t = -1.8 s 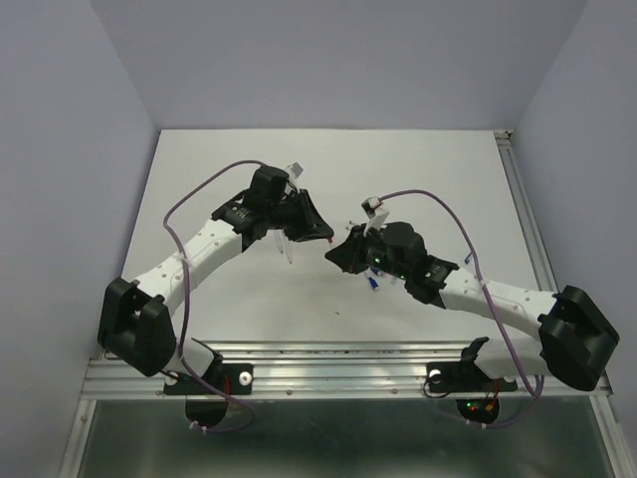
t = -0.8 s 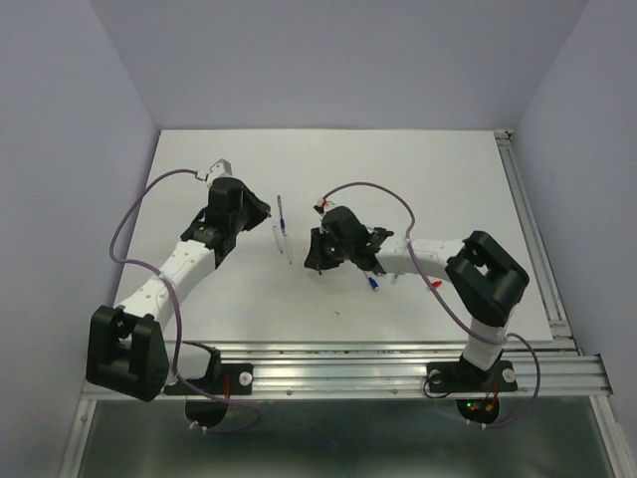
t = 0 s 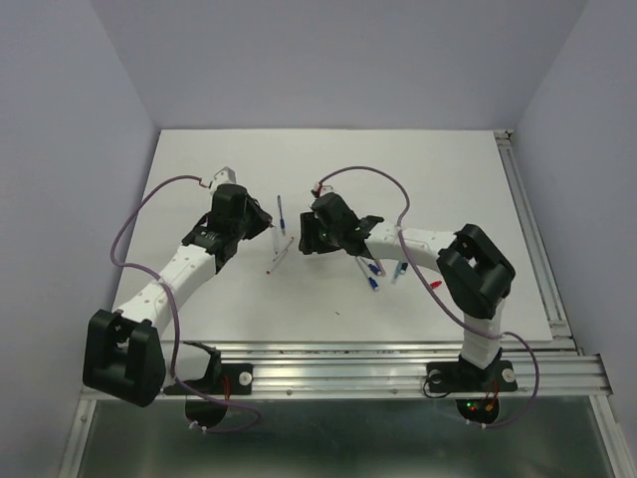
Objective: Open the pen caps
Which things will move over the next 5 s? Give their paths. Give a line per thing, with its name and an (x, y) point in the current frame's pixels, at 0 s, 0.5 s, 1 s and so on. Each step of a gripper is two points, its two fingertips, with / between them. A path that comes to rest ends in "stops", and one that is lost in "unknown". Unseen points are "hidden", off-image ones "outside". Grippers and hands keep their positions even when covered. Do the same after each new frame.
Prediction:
red pen cap: (272, 226) (344, 233) (384, 252) (416, 273) (427, 283) stops
robot's left gripper: (266, 219)/(269, 217) (333, 223)/(336, 222) (419, 256)/(422, 256) (422, 273)/(426, 274) (425, 277)/(439, 281) (412, 268)/(434, 276) (357, 250)/(383, 255) (340, 248)/(364, 248) (345, 254)/(368, 254) stops
robot's right gripper: (301, 245)/(318, 243) (385, 201)/(417, 215) (436, 191)/(467, 214) (439, 198)/(470, 220) (437, 198)/(468, 220) (436, 198)/(466, 221) (419, 213)/(449, 232) (415, 231)/(447, 247) (416, 242)/(445, 256) (415, 250)/(435, 259) (413, 249)/(432, 257)

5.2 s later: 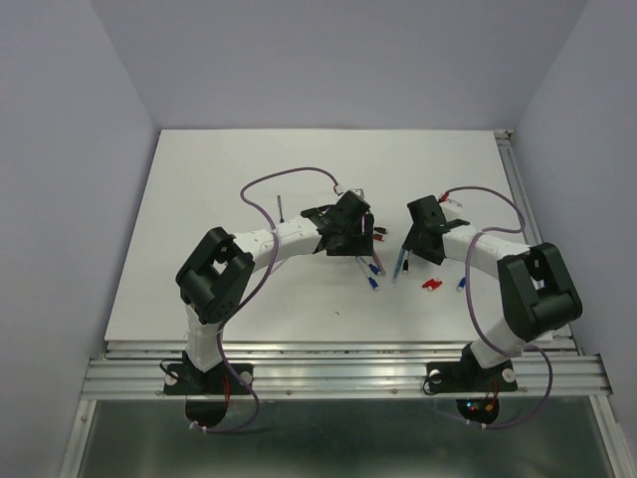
white pen with black tip: (408, 255) (406, 252) (404, 248) (401, 245) (398, 240) (395, 239) (403, 229) (416, 188) (447, 177) (470, 200) (471, 204)
robot's left gripper: (347, 253)/(371, 253) (347, 253)/(371, 253) (347, 253)/(371, 254) (366, 251)/(388, 253) (388, 257)/(405, 261) (393, 258)/(393, 258) (397, 256)/(399, 257) (374, 298)/(376, 299) (395, 275)/(398, 275) (417, 279)/(419, 280) (411, 286)/(430, 292)
robot's right gripper: (413, 248)/(432, 256) (409, 243)/(426, 251) (415, 245)/(418, 247) (402, 232)/(405, 233) (395, 230)/(397, 231) (395, 226)/(398, 228) (389, 240)/(391, 241) (410, 186)/(413, 188) (441, 189)/(443, 190) (463, 201)/(465, 203) (468, 204)/(470, 207)

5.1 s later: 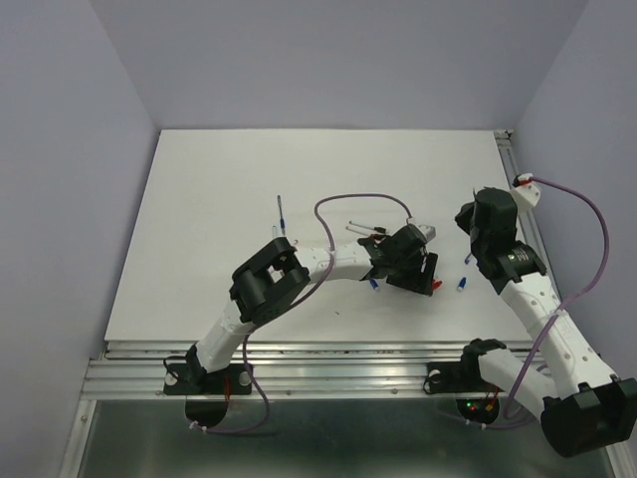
white pen with black tip: (472, 205) (456, 205) (379, 227) (303, 249) hidden hidden hidden hidden hidden (283, 248) hidden
robot's left gripper: (411, 287)/(432, 294) (367, 273)/(397, 281) (271, 266)/(302, 256) (262, 269)/(293, 258) (266, 268)/(297, 258) (302, 250)/(333, 246) (386, 239)/(414, 246) (394, 246)/(418, 255) (396, 249)/(411, 255) (396, 252)/(404, 256) (400, 253)/(403, 254)
robot's right gripper: (467, 205)/(470, 207) (430, 211)/(432, 212) (333, 251)/(335, 252) (305, 251)/(311, 252) (303, 238)/(330, 242) (383, 237)/(415, 253) (451, 234)/(476, 260) (453, 235)/(477, 261) (456, 234)/(481, 259) stops

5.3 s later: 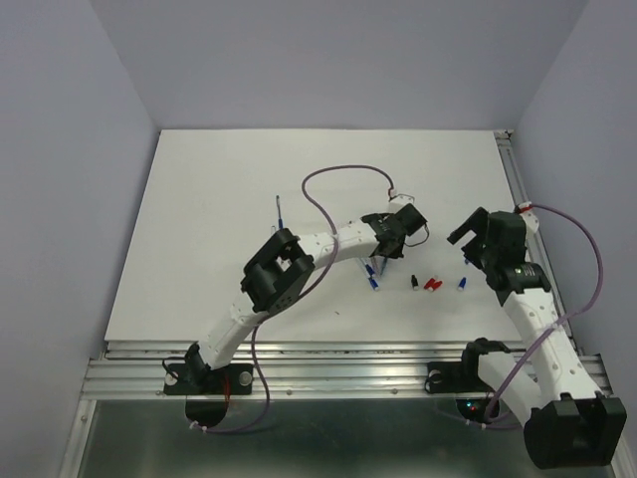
light blue pen: (385, 260) (367, 251) (355, 243) (355, 239) (357, 237) (349, 208) (331, 212) (314, 247) (303, 267) (299, 269) (295, 268)
translucent light blue pen cap: (381, 274) (368, 265) (360, 258) (361, 256) (362, 254) hidden (369, 301) hidden hidden hidden hidden
robot's left gripper: (387, 249)/(389, 250) (363, 215)/(366, 214) (348, 226)/(350, 225) (348, 224)/(350, 223) (348, 225)/(351, 224) (354, 216)/(356, 215) (325, 169)/(327, 167) (315, 239)/(317, 239) (305, 249)/(308, 249) (299, 260)/(302, 260) (295, 257)/(300, 257)
robot's right gripper: (454, 233)/(481, 256) (409, 248)/(429, 255) (378, 259)/(390, 258) (354, 257)/(366, 259) (351, 255)/(353, 256) (351, 269)/(352, 269) (352, 318)/(354, 319) (389, 285)/(393, 286) (408, 284)/(412, 285) (410, 285)/(414, 286) (409, 283)/(417, 285)

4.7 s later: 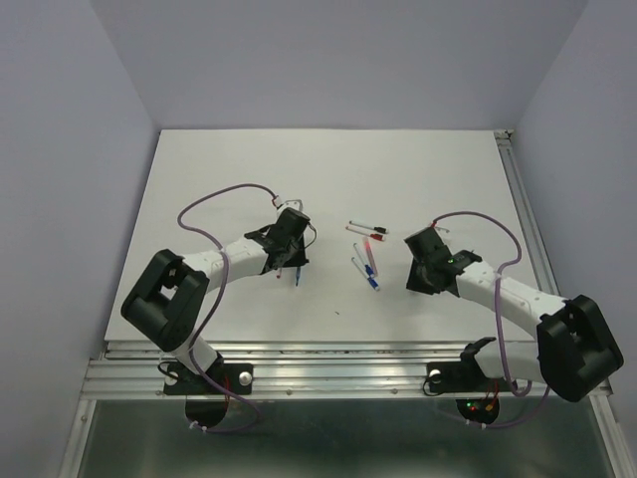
white pen with blue tip: (362, 271) (362, 271) (362, 271) (362, 271) (362, 271) (362, 271) (361, 270) (352, 271) (342, 273) (332, 274) (333, 264)
dark blue pen cap: (373, 284) (373, 284) (373, 284) (373, 284) (373, 284) (373, 284) (372, 283) (360, 285) (347, 287) (334, 290) (336, 279)
robot's left gripper: (299, 258)/(301, 258) (291, 256)/(304, 256) (300, 250)/(330, 249) (333, 260)/(363, 259) (339, 265)/(366, 264) (344, 268)/(364, 269) (353, 270)/(365, 271) (352, 271)/(358, 271) (354, 270)/(354, 270) (333, 270)/(333, 270) (331, 258)/(331, 258)
robot's right gripper: (410, 285)/(416, 286) (409, 281)/(418, 283) (398, 264)/(431, 273) (398, 266)/(430, 274) (399, 264)/(430, 273) (398, 262)/(430, 271) (399, 262)/(431, 270) (401, 263)/(433, 272) (401, 262)/(433, 271) (391, 264)/(421, 270) (345, 282)/(363, 285)

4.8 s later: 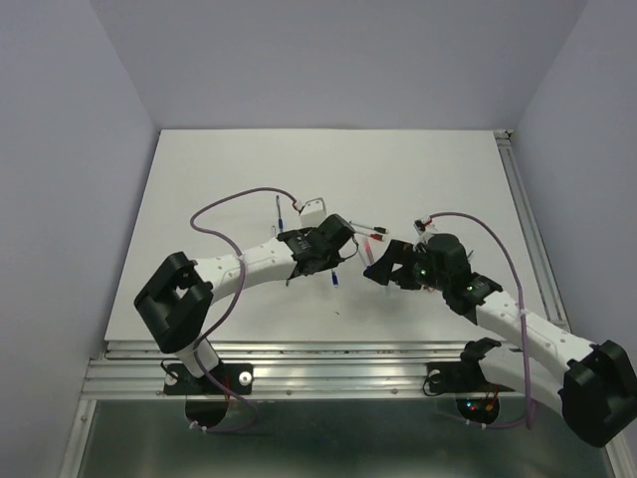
white pen with blue tip: (331, 265) (334, 262) (334, 260) (331, 250) hidden hidden (298, 264) (301, 269) (318, 266) (336, 268) (349, 270)
dark blue pen cap: (334, 280) (338, 277) hidden hidden (346, 318) hidden hidden hidden hidden hidden (424, 301)
robot's left gripper: (331, 258)/(331, 258) (334, 258)/(334, 258) (336, 257)/(336, 257) (332, 252)/(332, 252) (302, 190)/(302, 190) (300, 248)/(300, 248) (299, 263)/(299, 263) (294, 265)/(302, 264) (303, 256)/(323, 253) (307, 252)/(327, 249) (311, 252)/(331, 250)
robot's right gripper: (362, 273)/(384, 276) (332, 289)/(348, 291) (330, 282)/(336, 283) (329, 280)/(330, 280) (332, 340)/(333, 339) (394, 292)/(398, 293) (410, 296)/(414, 296) (401, 285)/(422, 289) (397, 277)/(425, 283) (397, 295)/(429, 301) (397, 287)/(429, 295)

